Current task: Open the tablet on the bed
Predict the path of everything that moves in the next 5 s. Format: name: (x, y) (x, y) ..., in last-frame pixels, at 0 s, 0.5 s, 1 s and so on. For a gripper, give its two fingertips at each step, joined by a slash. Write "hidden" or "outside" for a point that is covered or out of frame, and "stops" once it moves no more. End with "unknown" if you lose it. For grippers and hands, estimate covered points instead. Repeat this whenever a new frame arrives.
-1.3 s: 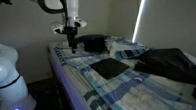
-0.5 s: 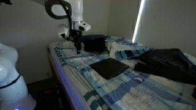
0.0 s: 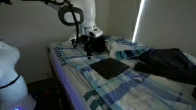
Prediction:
gripper: (90, 58)/(89, 51) (90, 62)/(92, 55) (90, 60)/(93, 53) (91, 52)/(96, 44) (94, 59)/(100, 51) (97, 69)/(104, 61) (98, 72)/(104, 63) (102, 71)/(104, 62) (104, 71)/(106, 62) (107, 70)/(106, 60) (109, 71)/(106, 61)

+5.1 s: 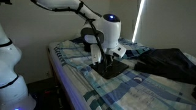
gripper: (109, 72)/(106, 62) (113, 77)/(110, 66) (112, 80)/(110, 69) (112, 80)/(110, 69) (112, 78)/(110, 67) (112, 77)/(109, 67) (112, 77)/(109, 67) (112, 77)/(109, 67) (112, 77)/(109, 67) (112, 77)/(109, 66) (111, 74)/(109, 64)

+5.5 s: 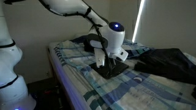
gripper: (111, 72)/(108, 63) (112, 73)/(109, 63) (112, 77)/(109, 66) (112, 77)/(109, 67) (112, 77)/(110, 67) (113, 78)/(110, 68) (112, 77)/(109, 67) (112, 77)/(109, 67) (113, 76)/(109, 67) (113, 76)/(109, 66) (111, 75)/(108, 66)

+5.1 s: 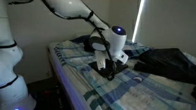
tablet in black folio case: (108, 67) (108, 66) (108, 65) (108, 65) (108, 65) (108, 63) (107, 62) (107, 61) (107, 60) (106, 59) (105, 58)
gripper: (110, 75)/(107, 65) (109, 73)/(106, 64) (109, 71)/(106, 62) (109, 67)/(106, 58) (110, 62)/(105, 54) (109, 56)/(104, 48) (108, 50)/(103, 43) (106, 46)/(101, 39) (102, 46)/(97, 40) (99, 45)/(93, 40) (96, 42)/(91, 37)

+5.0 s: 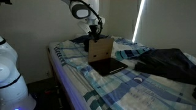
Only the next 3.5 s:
gripper: (96, 42)/(91, 37) (95, 40)/(90, 35) (96, 41)/(90, 36) (96, 41)/(90, 36) (94, 42)/(89, 37) (92, 40)/(87, 36) stops

